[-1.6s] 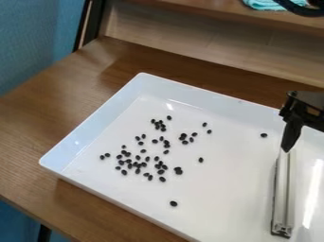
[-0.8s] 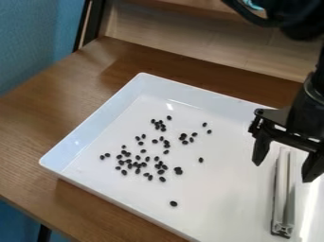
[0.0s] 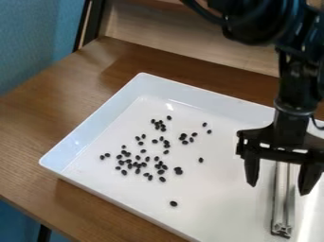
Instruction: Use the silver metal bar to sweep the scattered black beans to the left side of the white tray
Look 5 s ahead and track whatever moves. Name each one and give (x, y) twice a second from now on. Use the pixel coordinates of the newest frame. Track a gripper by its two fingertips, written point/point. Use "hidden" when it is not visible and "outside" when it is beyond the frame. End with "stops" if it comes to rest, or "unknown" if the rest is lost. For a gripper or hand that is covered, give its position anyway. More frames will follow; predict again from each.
silver metal bar: (285, 192) (285, 192) (285, 192) (271, 187) (248, 179) (225, 170) (187, 167) (145, 165) (143, 156) (152, 145) (174, 142)
black beans: (154, 153) (154, 153) (154, 153) (154, 153) (154, 153) (154, 153) (148, 150) (140, 146) (130, 145) (120, 144) (114, 143)
black robot gripper: (253, 187)/(303, 195) (254, 186)/(304, 195) (256, 185)/(305, 194) (247, 181)/(290, 189) (230, 175)/(263, 180) (213, 168)/(237, 171) (177, 164)/(197, 168) (135, 161)/(153, 167) (133, 151)/(152, 157) (140, 139)/(161, 146) (162, 136)/(184, 143)

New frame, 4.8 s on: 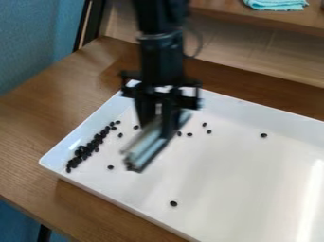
silver metal bar: (157, 138) (200, 147) (243, 155) (278, 161) (278, 158) (258, 149) (223, 139) (187, 131) (151, 124) (130, 124) (171, 157)
black beans: (114, 143) (114, 143) (114, 143) (114, 143) (114, 143) (113, 143) (111, 143) (106, 143) (102, 143) (98, 142) (98, 142)
black robot gripper: (145, 131)/(167, 139) (188, 142)/(210, 149) (232, 153)/(254, 159) (266, 161)/(289, 166) (267, 158)/(290, 163) (247, 151)/(269, 154) (212, 140)/(232, 143) (176, 131)/(195, 134) (140, 122)/(158, 125) (119, 120)/(137, 125) (159, 151)/(180, 157)

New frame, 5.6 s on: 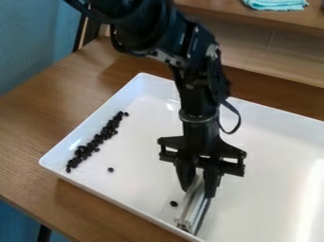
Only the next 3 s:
silver metal bar: (199, 196) (203, 201) (185, 194) (142, 177) (131, 159) (180, 146) (234, 146)
black robot gripper: (187, 191)/(209, 198) (190, 196)/(214, 201) (173, 187)/(195, 193) (132, 168)/(152, 175) (123, 151)/(142, 158) (170, 139)/(191, 145) (223, 142)/(247, 148)

